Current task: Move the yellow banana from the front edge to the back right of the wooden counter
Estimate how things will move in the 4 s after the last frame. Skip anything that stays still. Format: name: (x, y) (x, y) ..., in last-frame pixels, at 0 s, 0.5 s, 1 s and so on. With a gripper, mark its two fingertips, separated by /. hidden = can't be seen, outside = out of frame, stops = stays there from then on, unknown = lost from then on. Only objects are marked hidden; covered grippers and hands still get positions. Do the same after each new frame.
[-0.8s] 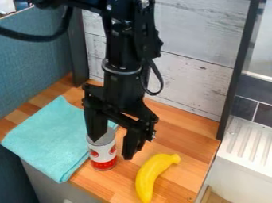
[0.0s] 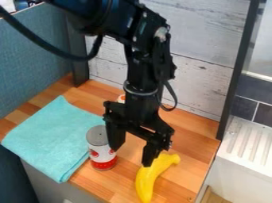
yellow banana: (152, 173) (152, 173) (152, 173) (155, 159) (162, 131) (168, 122) (171, 131) (175, 130) (176, 130)
black robot gripper: (115, 151)/(146, 166) (127, 163)/(158, 177) (134, 172)/(160, 184) (139, 162)/(161, 172) (146, 134)/(167, 142) (153, 125)/(173, 132) (157, 134)/(176, 141) (159, 133)/(182, 140) (156, 122)/(183, 129)

